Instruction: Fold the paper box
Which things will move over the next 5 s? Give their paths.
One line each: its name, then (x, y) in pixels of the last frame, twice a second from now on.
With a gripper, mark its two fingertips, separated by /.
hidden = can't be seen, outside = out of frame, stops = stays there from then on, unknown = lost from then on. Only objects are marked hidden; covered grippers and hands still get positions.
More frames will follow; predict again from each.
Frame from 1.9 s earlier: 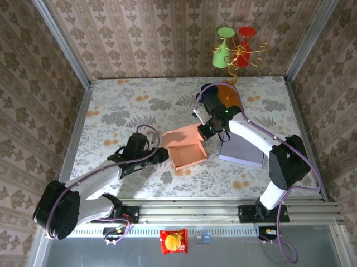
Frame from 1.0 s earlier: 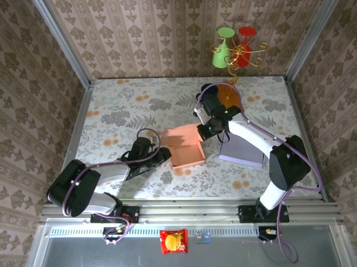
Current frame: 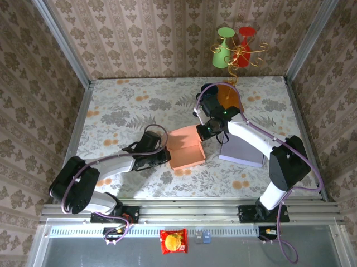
robot's left gripper: (169, 157)/(170, 157) (168, 156)/(168, 156) (167, 157)/(169, 157) (168, 155)/(168, 155) (167, 153)/(170, 153) (166, 151)/(171, 151) (168, 152)/(173, 152) (170, 152)/(173, 152) (170, 147)/(171, 147) (168, 147)/(173, 148) (167, 154)/(176, 156)
robot's right gripper: (201, 134)/(201, 134) (200, 137)/(201, 137) (201, 138)/(202, 138) (203, 138)/(203, 138) (204, 139)/(205, 139) (205, 139)/(205, 139) (205, 139)/(206, 139) (205, 139)/(206, 139) (209, 140)/(209, 140) stops

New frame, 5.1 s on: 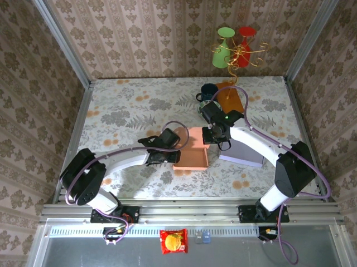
pink paper box: (190, 149) (192, 150) (190, 149) (186, 144) (184, 141) (184, 142) (184, 141) (185, 141) (180, 136) (176, 128) (173, 123)
robot's left gripper: (168, 155)/(177, 156) (169, 156)/(178, 158) (168, 153)/(178, 155) (164, 155)/(174, 158) (156, 139)/(166, 142) (158, 129)/(167, 134) (163, 129)/(168, 131) (167, 132)/(168, 132) (165, 126)/(165, 126) (156, 116)/(156, 116) (156, 116)/(157, 116)
robot's right gripper: (209, 140)/(210, 140) (208, 137)/(209, 137) (204, 135)/(205, 135) (204, 134)/(204, 134) (203, 134)/(204, 134) (202, 134)/(203, 134) (201, 133)/(202, 133) (201, 133)/(202, 133) (198, 130)/(199, 130) (185, 118)/(186, 118) (184, 114)/(184, 114)

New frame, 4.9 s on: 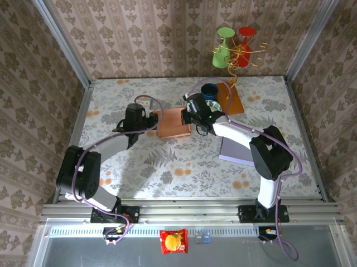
pink paper box: (173, 123) (172, 125) (175, 127) (178, 128) (180, 130) (180, 130) (181, 130) (182, 128) (184, 131) (186, 137) (189, 141)
robot's left gripper: (156, 116)/(157, 116) (157, 118)/(158, 118) (159, 122)/(159, 122) (162, 124)/(162, 124) (165, 126)/(165, 126) (166, 126)/(166, 126) (164, 128)/(168, 128) (164, 137)/(173, 139) (156, 136)/(165, 134) (161, 142)/(169, 140) (168, 147)/(174, 144)
robot's right gripper: (184, 113)/(184, 113) (185, 117)/(185, 116) (185, 123)/(191, 121) (193, 129)/(205, 131) (191, 117)/(195, 129) (186, 119)/(187, 127) (185, 123)/(185, 124) (189, 131)/(189, 132) (190, 135)/(190, 135) (196, 147)/(196, 147) (198, 150)/(200, 156)

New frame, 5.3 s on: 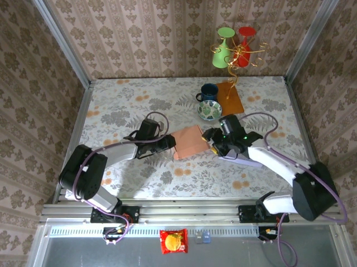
pink paper box: (190, 142) (190, 142) (190, 142) (190, 142) (188, 142) (187, 142) (185, 142) (184, 141) (186, 143) (185, 148) (183, 149)
robot's left gripper: (169, 145)/(175, 143) (169, 144)/(175, 142) (170, 143)/(175, 141) (170, 144)/(174, 143) (171, 143)/(173, 143) (169, 143)/(170, 143) (168, 144)/(169, 144) (165, 134)/(172, 135) (173, 139)/(179, 153) (176, 149)/(178, 164) (169, 142)/(175, 159)
robot's right gripper: (204, 139)/(212, 148) (210, 138)/(219, 142) (204, 135)/(213, 137) (199, 132)/(208, 134) (197, 136)/(207, 138) (192, 135)/(203, 139) (189, 135)/(195, 139) (188, 134)/(193, 139) (189, 137)/(193, 144) (190, 142)/(194, 149) (188, 146)/(192, 154)

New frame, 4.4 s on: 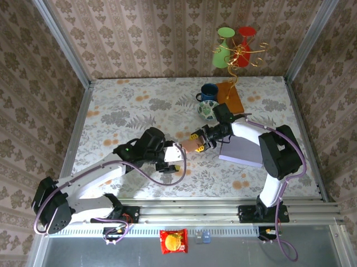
robot's left gripper: (177, 150)/(178, 166) (171, 143)/(176, 160) (171, 145)/(177, 163) (167, 148)/(172, 162) (166, 150)/(170, 162) (167, 150)/(172, 160) (170, 150)/(174, 158) (174, 150)/(178, 157) stops
robot's right gripper: (190, 142)/(193, 149) (188, 145)/(192, 153) (186, 148)/(189, 155) (183, 150)/(187, 157) (185, 147)/(191, 159) (191, 132)/(197, 147) (204, 130)/(209, 138) (189, 142)/(196, 148) (188, 143)/(194, 150) (188, 144)/(194, 149) (197, 139)/(206, 141)

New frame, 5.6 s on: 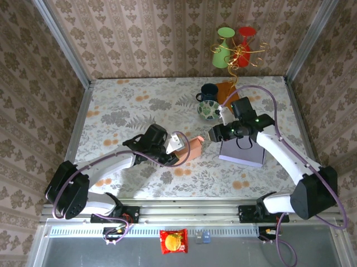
robot's left gripper: (175, 152)/(178, 158) (174, 153)/(176, 159) (173, 153)/(176, 160) (173, 153)/(176, 160) (173, 153)/(176, 160) (174, 153)/(176, 160) (174, 153)/(176, 160) (174, 153)/(177, 159) (174, 151)/(177, 158) (174, 152)/(177, 158) (170, 145)/(177, 155)
robot's right gripper: (210, 136)/(218, 133) (203, 144)/(209, 140) (200, 145)/(206, 141) (199, 144)/(202, 142) stops

